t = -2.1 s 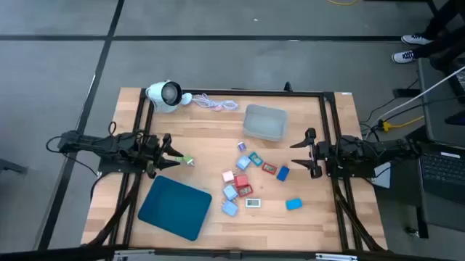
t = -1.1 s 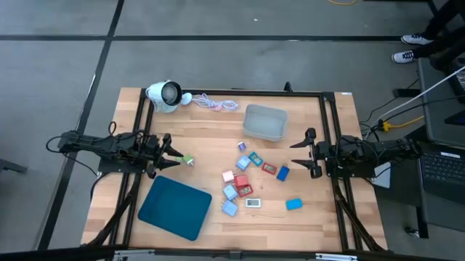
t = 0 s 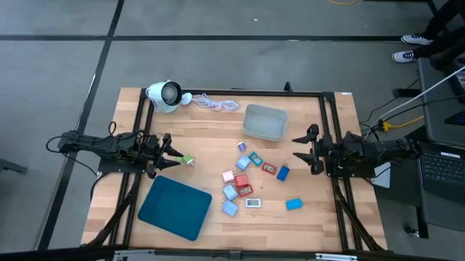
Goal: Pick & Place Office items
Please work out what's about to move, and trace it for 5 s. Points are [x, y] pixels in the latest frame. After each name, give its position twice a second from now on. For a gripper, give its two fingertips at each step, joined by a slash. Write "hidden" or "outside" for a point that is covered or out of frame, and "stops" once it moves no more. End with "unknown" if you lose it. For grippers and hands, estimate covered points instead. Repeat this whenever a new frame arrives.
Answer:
robot's left gripper: [183, 157]/[181, 164] [184, 157]/[181, 163] [180, 139]/[179, 145] [172, 116]/[171, 117] [158, 96]/[156, 98] [188, 99]/[194, 106] [199, 144]/[198, 152] [193, 151]/[189, 161] [192, 152]/[185, 163] [193, 156]/[187, 165] [193, 158]/[191, 164]
robot's right gripper: [294, 153]/[293, 140] [303, 132]/[303, 123] [309, 115]/[307, 114] [312, 111]/[310, 112] [324, 104]/[319, 103] [309, 93]/[320, 86] [308, 91]/[318, 84] [307, 89]/[318, 84] [307, 89]/[317, 84] [308, 88]/[318, 83] [309, 84]/[319, 78]

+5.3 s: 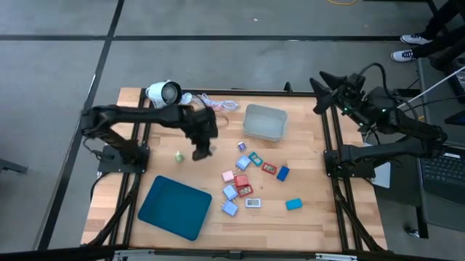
green charger plug: [211, 149] [204, 126] [227, 128] [207, 150] [182, 175] hidden hidden hidden [167, 201] stops
robot's left gripper: [213, 148]/[212, 154] [209, 126]/[210, 131] [231, 126]/[233, 131] [224, 141]/[224, 146] [183, 175]/[184, 181] [168, 193]/[171, 198] [163, 194]/[170, 201] [165, 181]/[177, 184] [162, 164]/[176, 163] [175, 156]/[188, 155] [175, 159]/[188, 159]

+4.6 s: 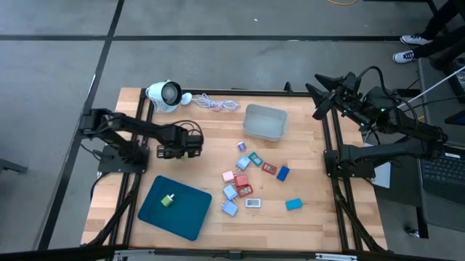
green charger plug: hidden [179, 157] hidden [199, 156] [180, 197] hidden [185, 227] stops
robot's left gripper: [176, 157]/[189, 156] [175, 159]/[187, 159] [182, 159]/[188, 160] [202, 158]/[204, 160] [183, 201]/[184, 205] [179, 208]/[182, 218] [189, 187]/[196, 197] [207, 153]/[214, 162] [227, 156]/[233, 168] [225, 166]/[231, 178] [225, 168]/[231, 181]

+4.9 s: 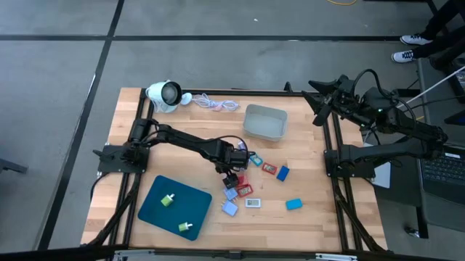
robot's left gripper: [224, 168]/[231, 180] [224, 171]/[230, 184] [225, 170]/[228, 178] [236, 157]/[240, 163] [211, 161]/[214, 169] [194, 203]/[196, 212] [185, 204]/[189, 211] [184, 203]/[192, 217] [208, 165]/[217, 176] [225, 158]/[233, 169] [236, 169]/[240, 182]

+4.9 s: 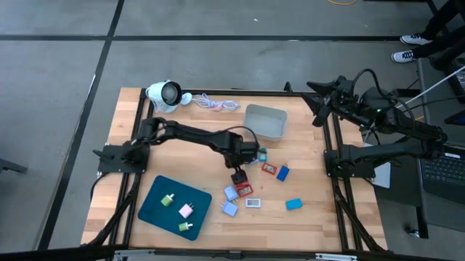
red charger plug: [241, 181] [241, 181] [241, 181] [247, 171] [225, 155] hidden hidden hidden [179, 209] stops
robot's left gripper: [235, 165]/[240, 178] [237, 175]/[242, 188] [238, 174]/[242, 183] [246, 170]/[249, 177] [230, 145]/[233, 152] [195, 172]/[200, 181] [181, 201]/[188, 208] [172, 204]/[184, 212] [187, 187]/[200, 193] [219, 151]/[227, 158] [231, 163]/[228, 176]

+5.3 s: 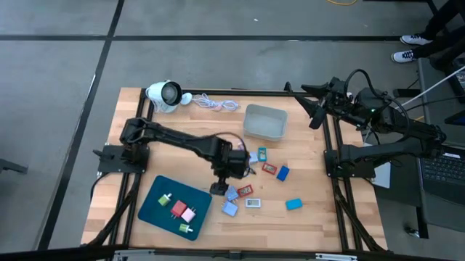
green charger plug: [164, 200] [164, 200] [164, 200] [164, 200] [164, 200] [164, 200] [164, 200] [165, 198] [169, 191] stops
green charger plug: [185, 228] [185, 228] [185, 228] [185, 228] [185, 228] [185, 228] [185, 228] [187, 225] [192, 215] stops
pink charger plug: [188, 215] [188, 215] [188, 215] [188, 215] [188, 215] [188, 215] [188, 215] [189, 213] [195, 204] stops
light blue charger plug: [230, 208] hidden hidden hidden [239, 213] [230, 195] [203, 194] [189, 201] [196, 190] stops
dark teal tray: [175, 207] [175, 207] [175, 207] [175, 207] [175, 207] [175, 207] [175, 207] [176, 205] [182, 197] stops
robot's left gripper: [229, 177]/[226, 191] [228, 203]/[226, 218] [233, 204]/[228, 218] [228, 203]/[223, 216] [236, 207]/[233, 217] [237, 191]/[234, 201] [201, 186]/[198, 196] [187, 194]/[185, 204] [195, 183]/[193, 197] [209, 170]/[207, 186] [240, 154]/[233, 168]
robot's right gripper: [295, 97]/[301, 87] [292, 99]/[298, 88] [289, 97]/[294, 87] [285, 96]/[291, 88] [277, 96]/[283, 88] [274, 95]/[280, 88] stops

